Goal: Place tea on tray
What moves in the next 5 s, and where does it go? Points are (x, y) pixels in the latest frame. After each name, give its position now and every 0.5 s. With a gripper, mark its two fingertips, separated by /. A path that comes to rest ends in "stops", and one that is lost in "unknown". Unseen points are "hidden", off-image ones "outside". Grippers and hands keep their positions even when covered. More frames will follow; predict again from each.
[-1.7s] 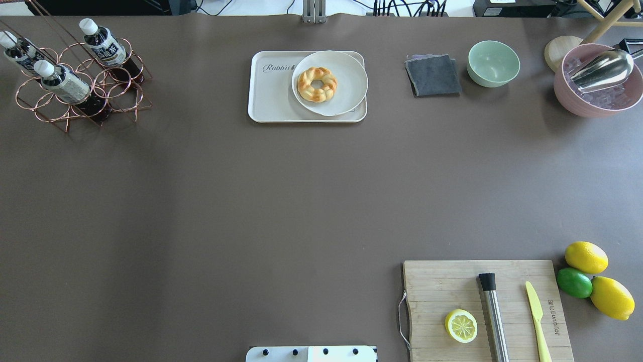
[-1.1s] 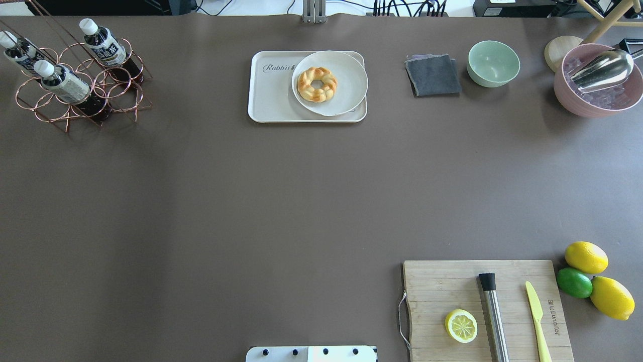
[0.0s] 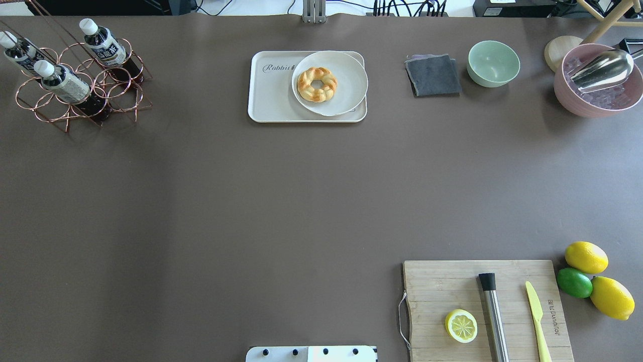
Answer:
robot's left gripper: outside outside outside outside/(12, 110) outside/(39, 89) outside/(44, 80) (30, 79)/(72, 80) (31, 78)/(71, 78) (30, 79)/(68, 80) (28, 78)/(65, 79) (28, 75)/(62, 76)

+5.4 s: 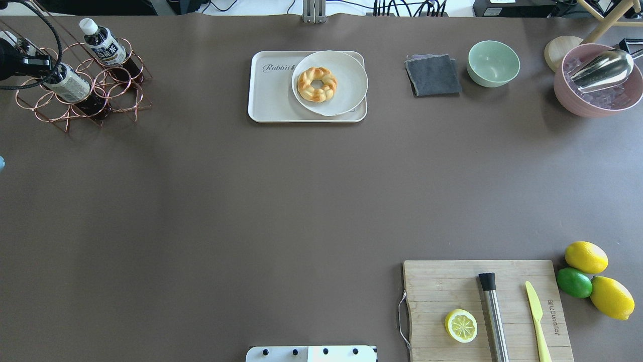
tea bottle with white cap: (74, 89) (64, 70) (56, 53) (73, 42) (171, 94) (271, 158) (301, 196) (306, 210) stops
tea bottle with white cap: (34, 63) (35, 67) (38, 76) stops
robot's left gripper: (38, 73)/(54, 73) (23, 44)/(38, 43) outside/(18, 8) (53, 17)/(72, 15) (158, 71)/(176, 67) (258, 144)/(274, 140) (286, 189)/(302, 185) (291, 202)/(307, 198) (290, 203)/(312, 198) (258, 185)/(309, 172) (170, 173)/(225, 170)
robot's right gripper: outside outside outside outside outside outside outside outside outside outside (536, 74)/(578, 83)

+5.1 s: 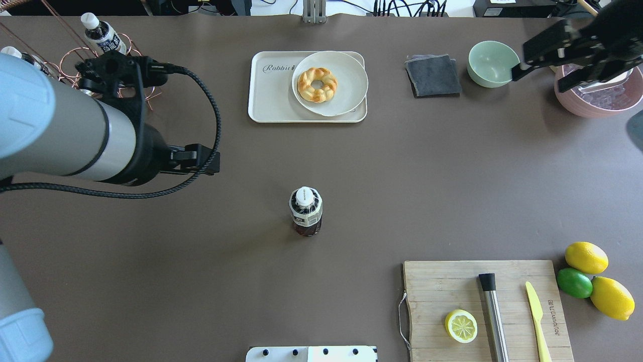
tea bottle with white cap: (306, 211) (306, 211) (306, 211) (306, 211) (306, 211) (306, 203) (302, 176) (278, 95) (273, 55) (274, 48) (267, 61)
robot's left gripper: (161, 171)/(216, 170) (38, 139)/(92, 149) outside/(17, 131) outside/(8, 132) outside/(8, 131) outside/(11, 129) outside/(11, 129) outside/(10, 129) outside outside outside
robot's right gripper: (515, 77)/(558, 86) (344, 148)/(394, 160) (270, 183)/(323, 192) (278, 182)/(323, 187) (284, 192)/(323, 193) (293, 194)/(313, 195) (294, 159)/(312, 160) (264, 62)/(281, 64) (263, 19)/(278, 22) (266, 19)/(280, 22) (257, 37)/(271, 39)

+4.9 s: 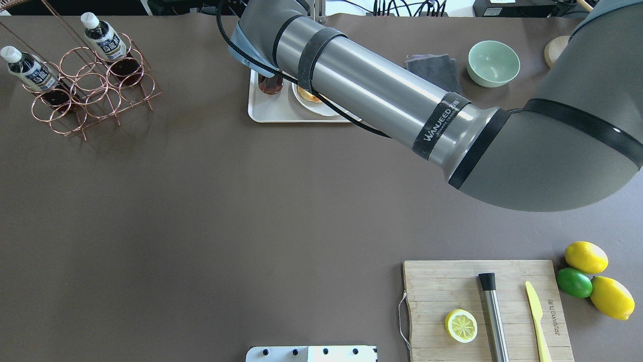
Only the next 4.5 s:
robot's right gripper: (257, 33)/(271, 36) (254, 42)/(269, 44) (238, 29)/(276, 35) (274, 4)/(318, 5) (427, 15)/(466, 8) (629, 34)/outside outside outside outside outside

